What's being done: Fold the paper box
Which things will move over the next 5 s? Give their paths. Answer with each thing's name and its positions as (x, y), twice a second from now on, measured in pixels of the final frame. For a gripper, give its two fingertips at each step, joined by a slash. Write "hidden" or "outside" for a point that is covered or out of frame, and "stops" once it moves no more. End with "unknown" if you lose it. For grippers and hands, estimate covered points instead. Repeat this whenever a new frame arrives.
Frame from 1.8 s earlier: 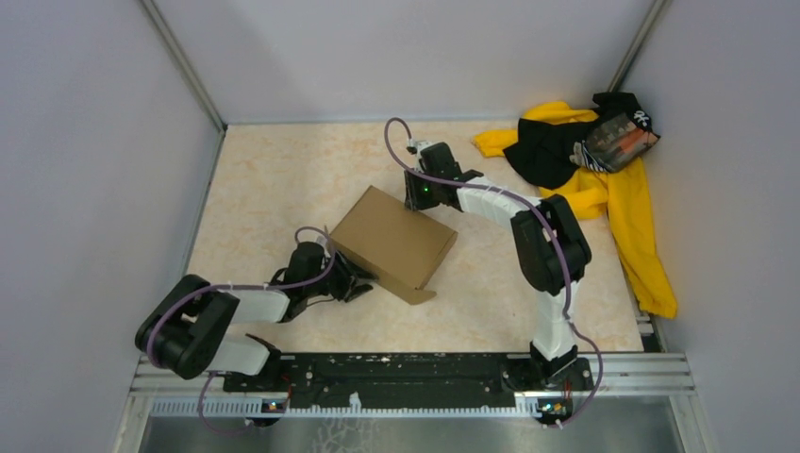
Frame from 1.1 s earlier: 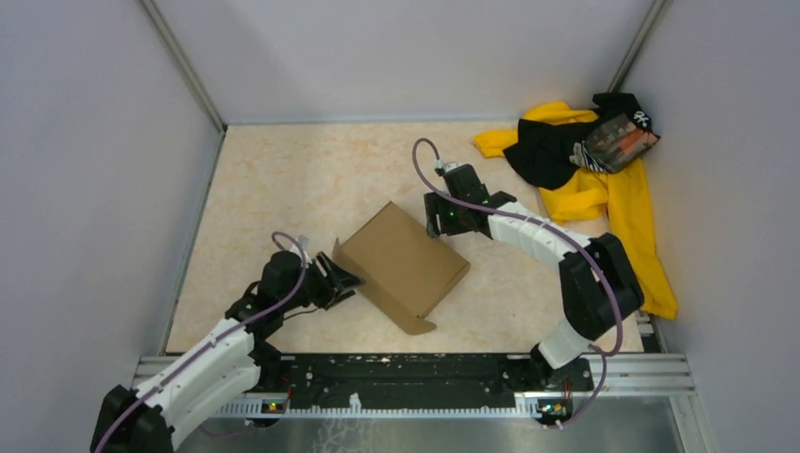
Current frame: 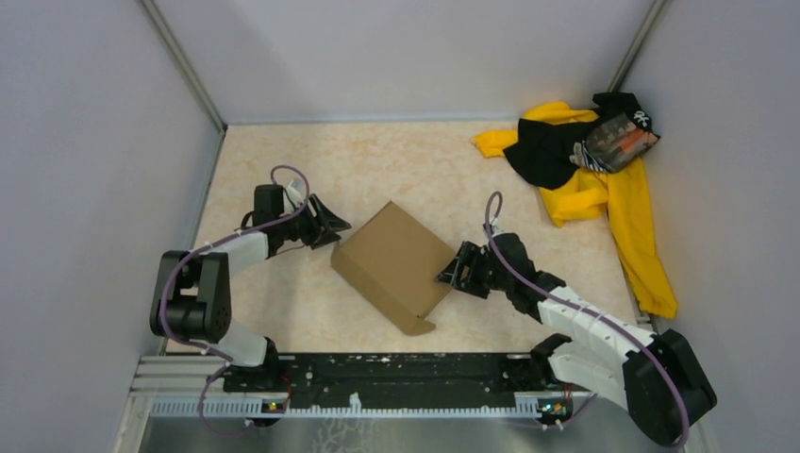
brown cardboard box: (395, 264) (385, 260) (390, 260) (390, 261) (390, 262) (390, 262) (388, 262) (386, 262) (385, 258) (382, 256) (378, 258)
robot's left gripper: (339, 235)/(349, 224) (340, 243)/(350, 234) (335, 263)/(347, 254) (333, 267)/(345, 257) (329, 267)/(347, 253) (330, 260)/(348, 247) (332, 262)/(348, 250) (331, 267)/(347, 255) (329, 262)/(346, 249) (326, 254)/(342, 241) (322, 247)/(339, 233)
robot's right gripper: (436, 276)/(454, 284) (426, 261)/(444, 268) (428, 241)/(445, 248) (431, 249)/(448, 255) (432, 258)/(448, 265) (432, 267)/(448, 275) (428, 263)/(442, 271) (425, 265)/(440, 272) (424, 256)/(439, 264) (424, 251)/(438, 260) (423, 246)/(435, 261)

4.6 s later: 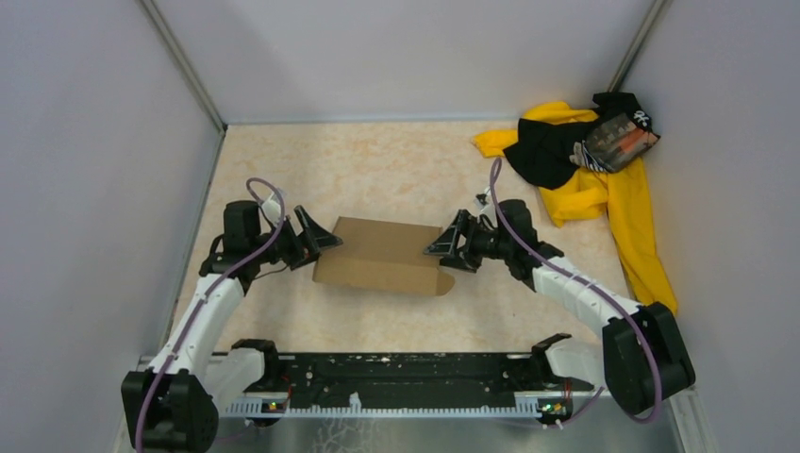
robot's left gripper: (325, 254)/(342, 241) (321, 246)/(338, 231) (319, 251)/(336, 232) (318, 253)/(335, 232) (318, 248)/(334, 226) (319, 241)/(334, 218) (324, 232)/(337, 208) (326, 232)/(338, 207) (325, 234)/(335, 208) (311, 224)/(320, 199) (302, 219)/(313, 196)
robot's right gripper: (424, 250)/(437, 261) (423, 245)/(434, 261) (425, 240)/(434, 259) (427, 245)/(435, 265) (426, 244)/(432, 265) (427, 239)/(433, 260) (434, 229)/(439, 251) (439, 224)/(443, 246) (449, 218)/(456, 238) (470, 195)/(479, 213) (425, 204)/(442, 174)

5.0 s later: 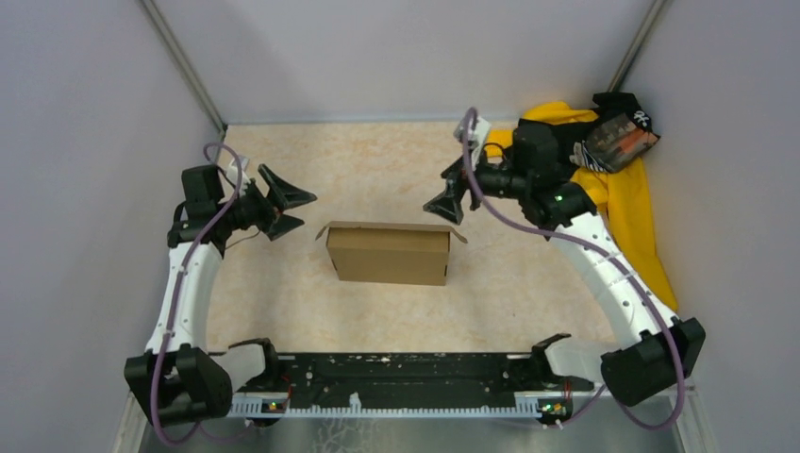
brown cardboard box: (389, 253) (389, 253) (389, 253) (389, 252) (389, 252) (389, 252) (389, 251) (386, 249) (399, 262) stops
robot's left gripper: (302, 219)/(313, 196) (302, 223)/(315, 202) (302, 227)/(314, 206) (301, 228)/(313, 206) (301, 230)/(313, 209) (301, 228)/(312, 207) (298, 217)/(310, 207) (277, 226)/(304, 223) (303, 230)/(330, 235) (311, 228)/(336, 236) (317, 227)/(334, 233)
robot's right gripper: (426, 203)/(443, 174) (424, 241)/(431, 203) (416, 263)/(417, 224) (414, 257)/(418, 221) (416, 254)/(421, 218) (417, 249)/(421, 224) (417, 248)/(421, 225) (415, 246)/(419, 223) (428, 260)/(433, 237) stops

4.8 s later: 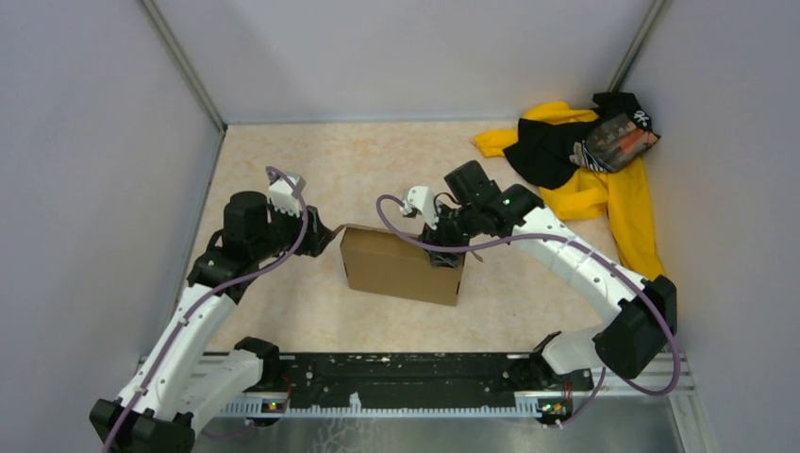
brown cardboard box: (402, 264) (401, 263) (399, 262) (397, 261) (394, 260) (391, 258) (388, 255) (387, 253) stops
robot's left gripper: (313, 227)/(334, 233) (320, 228)/(335, 233) (327, 222)/(335, 226) (332, 225)/(337, 227) (332, 223)/(332, 223) (332, 219)/(332, 219) stops
robot's right gripper: (432, 263)/(437, 240) (429, 261)/(435, 239) (428, 260)/(433, 238) (425, 259)/(431, 237) (423, 259)/(429, 237) (420, 259)/(426, 237) (418, 260)/(424, 237) stops

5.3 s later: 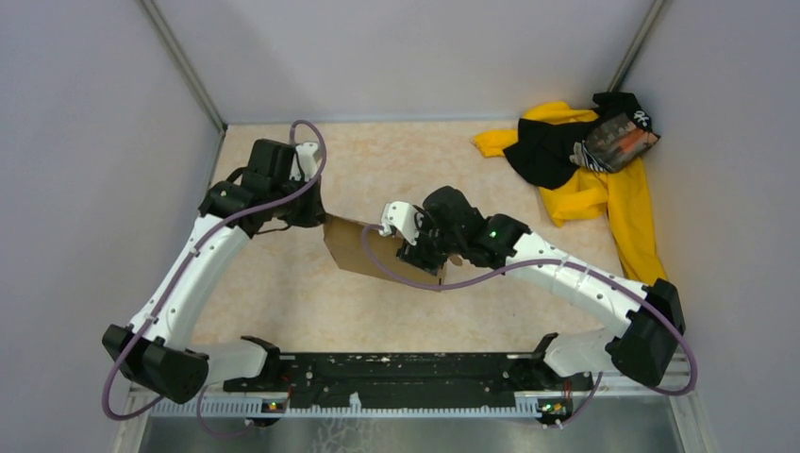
brown cardboard box: (384, 252) (384, 252) (383, 253) (381, 256) (381, 261) (379, 263) (378, 267) (377, 272) (375, 276) (376, 285) (373, 289)
robot's left gripper: (327, 219)/(327, 219) (329, 218)/(329, 218) (325, 223)/(331, 224) (323, 230)/(336, 232) (316, 232)/(337, 236) (318, 232)/(343, 238) (323, 232)/(348, 241) (348, 232)/(369, 246) (352, 247)/(372, 262) (354, 263)/(373, 284) (349, 262)/(370, 285)
robot's right gripper: (412, 262)/(419, 238) (412, 262)/(419, 238) (411, 262)/(417, 238) (411, 262)/(416, 238) (412, 263)/(415, 239) (411, 265)/(413, 241) (413, 267)/(414, 243) (411, 274)/(411, 250) (408, 275)/(407, 251) (410, 282)/(407, 257) (406, 286)/(404, 261)

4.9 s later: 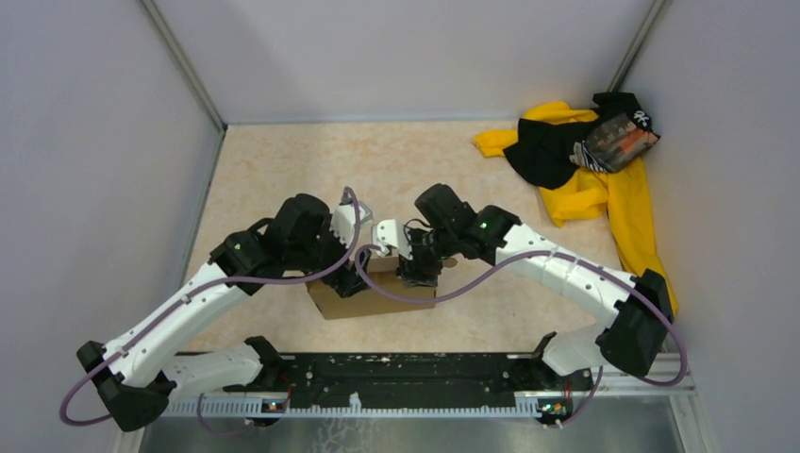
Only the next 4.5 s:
brown cardboard box: (372, 288) (376, 295) (377, 296) (379, 306) (381, 311) (388, 313) (395, 317) (395, 321) stops
robot's left gripper: (350, 262)/(371, 284) (351, 267)/(371, 291) (354, 270)/(374, 296) (357, 274)/(376, 300) (361, 281)/(377, 311) (364, 282)/(378, 313) (365, 284)/(379, 316) (367, 289)/(380, 320) (372, 300)/(380, 323) (372, 297)/(381, 321)
robot's right gripper: (406, 284)/(404, 259) (411, 292)/(409, 267) (412, 294)/(410, 269) (414, 298)/(410, 273) (417, 299)/(415, 275) (419, 302)/(418, 277) (428, 307)/(427, 282) stops

